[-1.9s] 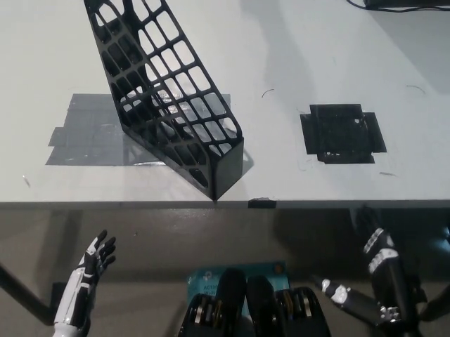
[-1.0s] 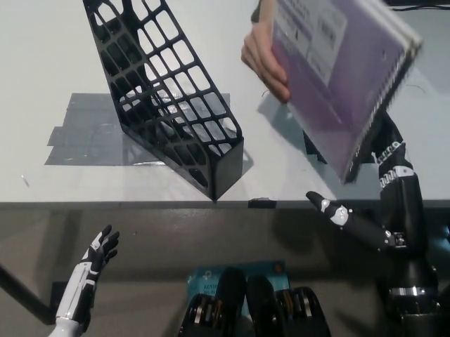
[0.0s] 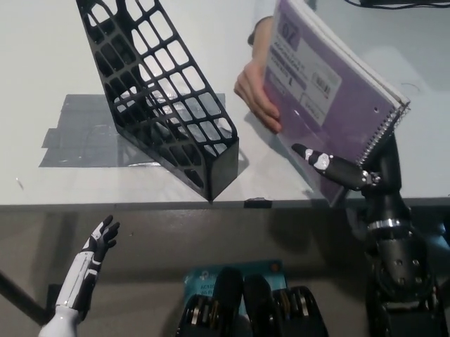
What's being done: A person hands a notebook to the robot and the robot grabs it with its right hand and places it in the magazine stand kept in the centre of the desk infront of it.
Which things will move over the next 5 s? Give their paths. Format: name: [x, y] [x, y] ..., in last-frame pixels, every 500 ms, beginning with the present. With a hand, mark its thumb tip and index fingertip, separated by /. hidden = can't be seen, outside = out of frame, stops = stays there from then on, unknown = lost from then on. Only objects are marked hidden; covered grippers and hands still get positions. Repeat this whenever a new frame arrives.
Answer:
purple spiral notebook: [328, 103] [317, 102] [326, 91] [344, 58] [336, 41] [317, 27] [306, 21] [291, 18] [262, 22] [232, 44] [234, 46]
left robot hand: [111, 216]/[119, 223] [110, 211]/[118, 219] [111, 206]/[118, 213] [111, 200]/[118, 209] [111, 196]/[118, 206] [112, 196]/[119, 206] [114, 195]/[121, 205] stops
right robot hand: [293, 147]/[366, 102] [295, 131]/[345, 95] [305, 115]/[353, 84] [327, 71]/[383, 40] [331, 53]/[387, 21] [314, 38]/[370, 8] [302, 30]/[358, 1] [288, 26]/[344, 0] [261, 28]/[318, 0] [245, 23]/[302, 0] [259, 7]/[316, 0]
human hand: [282, 82]/[279, 117] [267, 81]/[265, 117] [274, 77]/[273, 111] [271, 52]/[266, 89] outside outside outside outside outside outside outside

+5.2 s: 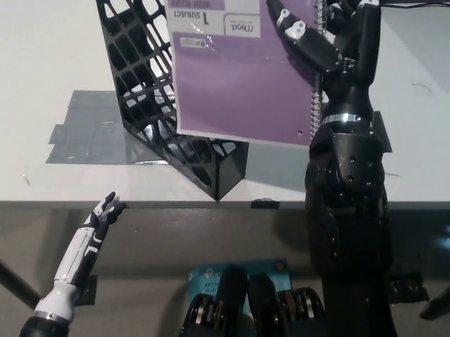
purple spiral notebook: [243, 40] [285, 4] [303, 0] [273, 2] [244, 4] [238, 5] [222, 8] [198, 15] [169, 35] [153, 40] [148, 34]
left robot hand: [114, 192]/[122, 204] [114, 192]/[124, 204] [114, 192]/[124, 204] [114, 192]/[124, 204] [114, 191]/[126, 204] [117, 186]/[131, 203] [119, 183]/[135, 203] [120, 183]/[137, 203] [122, 184]/[138, 204] [128, 182]/[142, 210] [134, 179]/[148, 208]
right robot hand: [269, 0]/[326, 0] [320, 0]/[376, 0] [341, 0]/[391, 0] [317, 0]/[363, 0] [292, 0]/[332, 0] [282, 0]/[321, 0] [261, 0]/[302, 0] [230, 0]/[273, 0] [198, 0]/[236, 0] [188, 0]/[227, 0] [184, 0]/[229, 0]

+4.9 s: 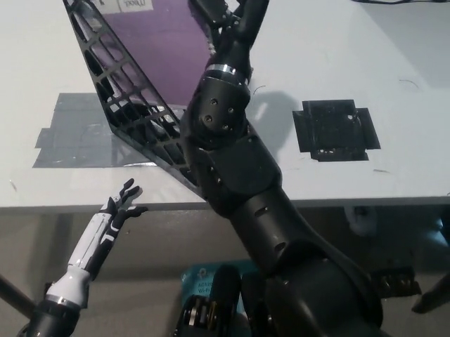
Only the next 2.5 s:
purple spiral notebook: [148, 32] [150, 46] [155, 75] [164, 82] stops
left robot hand: [133, 179]/[147, 209] [137, 177]/[150, 207] [138, 174]/[152, 205] [138, 172]/[152, 202] [139, 176]/[150, 193] [139, 185]/[147, 195]
right robot hand: [184, 0]/[225, 0] [177, 0]/[243, 0] [176, 0]/[255, 0] [253, 17]/[321, 8] [345, 101]/[413, 50] [350, 218]/[408, 141]

